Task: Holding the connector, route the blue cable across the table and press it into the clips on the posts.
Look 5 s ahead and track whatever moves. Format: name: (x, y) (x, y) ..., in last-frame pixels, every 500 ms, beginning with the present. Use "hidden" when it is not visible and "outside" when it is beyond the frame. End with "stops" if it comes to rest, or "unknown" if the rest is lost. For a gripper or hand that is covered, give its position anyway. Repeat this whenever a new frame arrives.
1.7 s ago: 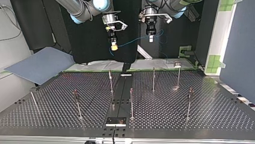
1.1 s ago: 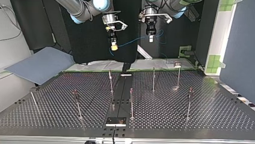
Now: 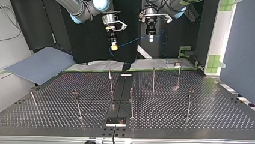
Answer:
blue cable with connector: (156, 37) (156, 37) (156, 37) (156, 37) (156, 37) (156, 37) (156, 37) (157, 35) (157, 35) (159, 37) (165, 39)
robot's left gripper: (150, 41) (150, 41) (150, 41) (150, 41) (150, 41) (150, 41) (150, 41) (151, 39) (151, 38) (153, 41) (160, 48)
robot's right gripper: (115, 48) (115, 48) (115, 48) (115, 48) (115, 48) (115, 46) (115, 42) (115, 42) (115, 42) (117, 49) (124, 57)

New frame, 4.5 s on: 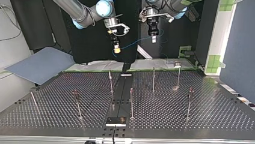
blue cable with connector: (159, 37) (165, 39) (171, 42) (176, 44) (180, 47) (183, 55) (185, 63) (187, 72) (189, 77) (193, 80) (196, 84)
robot's left gripper: (153, 41) (160, 48) (170, 48) (173, 50) (183, 51) (182, 62) (189, 68) (189, 79) (193, 82) (197, 85) (204, 90)
robot's right gripper: (117, 49) (124, 57) (131, 62) (140, 59) (144, 63) (146, 69) (149, 75) (151, 84) (152, 85) (157, 88) (160, 90)

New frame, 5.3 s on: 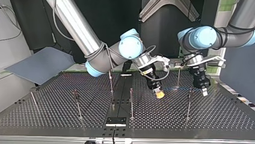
blue cable with connector: (197, 87) (198, 90) (198, 94) (197, 94) (197, 93) (196, 91) (195, 91) stops
robot's left gripper: (206, 95) (207, 102) (207, 108) (205, 110) (205, 98) (202, 93) (198, 79) (198, 76) (190, 74) (188, 79) (182, 89)
robot's right gripper: (160, 92) (159, 93) (154, 98) (151, 100) (152, 98) (152, 98) (152, 98) (148, 99) stops

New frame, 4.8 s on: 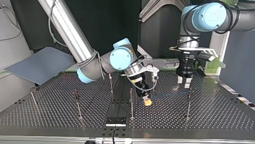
blue cable with connector: (194, 90) (194, 90) (194, 90) (193, 91) (193, 91) (193, 91) (192, 90) (191, 89) (190, 88) (189, 87) (188, 87)
robot's left gripper: (183, 84) (181, 94) (183, 98) (180, 104) (180, 105) (180, 102) (179, 93) (172, 82) (168, 71) (165, 60) (162, 65)
robot's right gripper: (148, 99) (148, 99) (148, 99) (147, 99) (147, 99) (148, 98) (146, 90) (143, 85) (141, 79) (141, 73) (140, 70)

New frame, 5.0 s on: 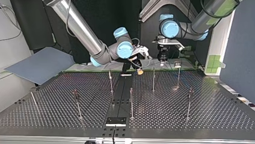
blue cable with connector: (188, 87) (188, 87) (188, 88) (187, 89) (186, 90) (186, 90) (185, 89) (184, 89) (183, 88) (181, 88) (180, 88)
robot's left gripper: (162, 65) (160, 69) (160, 72) (164, 79) (167, 84) (168, 80) (167, 73) (164, 67) (155, 65) (151, 68) (147, 68)
robot's right gripper: (140, 70) (140, 72) (137, 74) (134, 76) (131, 79) (130, 79) (129, 79) (127, 80) (125, 81) (124, 80) (122, 78)

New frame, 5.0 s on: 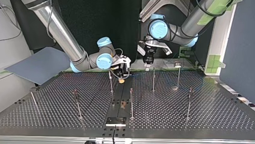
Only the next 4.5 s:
blue cable with connector: (180, 88) (179, 88) (178, 88) (178, 88) (178, 88) (178, 87) (177, 87) (176, 86) (172, 84) (170, 84)
robot's left gripper: (146, 68) (144, 71) (141, 77) (142, 78) (142, 78) (144, 77) (143, 74) (143, 78) (146, 87) (145, 94)
robot's right gripper: (122, 78) (122, 78) (122, 78) (122, 78) (122, 79) (121, 84) (116, 84) (114, 77) (108, 83) (105, 86)

